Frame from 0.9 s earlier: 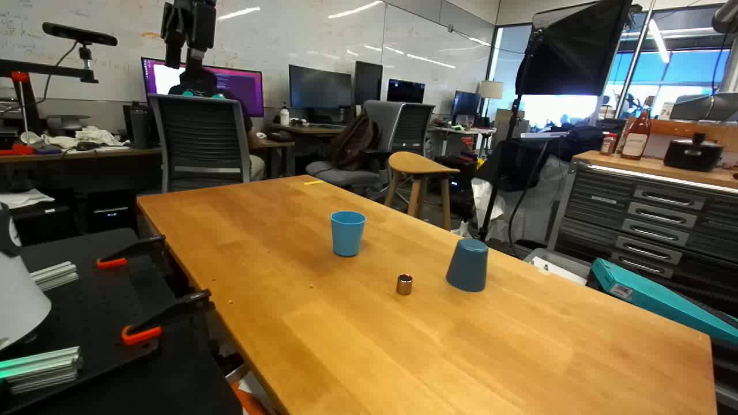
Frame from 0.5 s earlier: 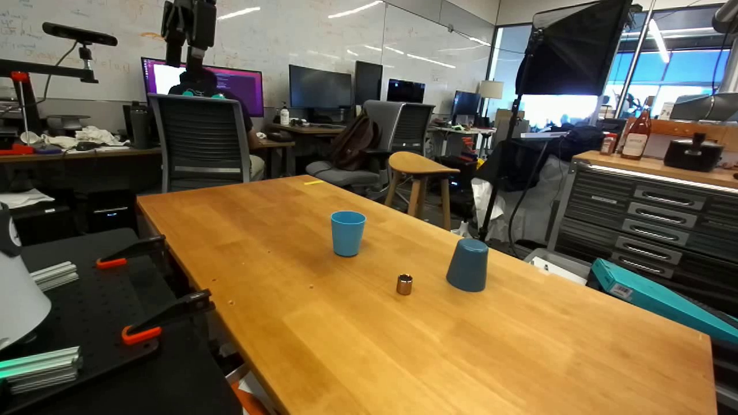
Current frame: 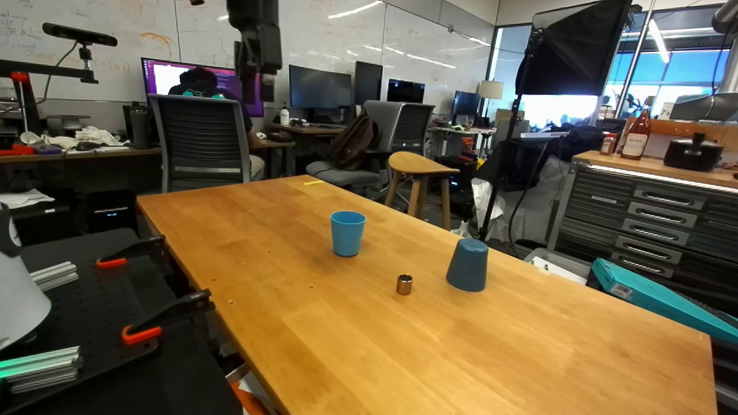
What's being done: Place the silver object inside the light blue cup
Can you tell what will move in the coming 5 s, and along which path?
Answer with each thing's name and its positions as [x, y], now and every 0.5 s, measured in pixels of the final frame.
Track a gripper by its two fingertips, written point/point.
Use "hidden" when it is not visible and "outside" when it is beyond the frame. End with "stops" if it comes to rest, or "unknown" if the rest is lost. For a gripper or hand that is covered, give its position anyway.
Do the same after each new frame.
small silver metal cylinder: [404, 285] [404, 285] [404, 285] [404, 285] [404, 285] [404, 285] [404, 285] [405, 287] [401, 241] [369, 212] [336, 208]
gripper: [265, 101]/[247, 104] [372, 157]/[357, 155] [379, 208]/[373, 200] [385, 239]/[387, 228] [402, 280]/[407, 262] [400, 293]/[408, 272] [402, 296]/[407, 283] [408, 299]/[411, 291] [411, 259]/[412, 252] [372, 210]/[373, 204] [335, 218]/[335, 213]

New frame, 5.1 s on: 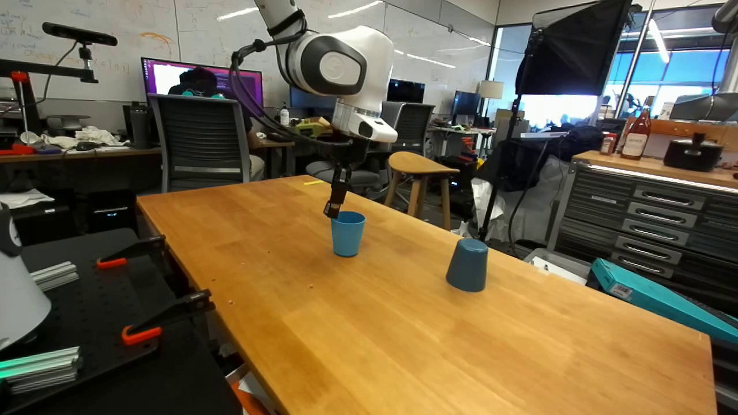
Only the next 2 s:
small silver metal cylinder: [330, 210] [334, 208] [345, 219] hidden hidden
gripper: [333, 218]/[333, 213] [336, 217]/[337, 212] [346, 225]/[347, 219] [348, 229]/[349, 223] [360, 202]/[360, 201]

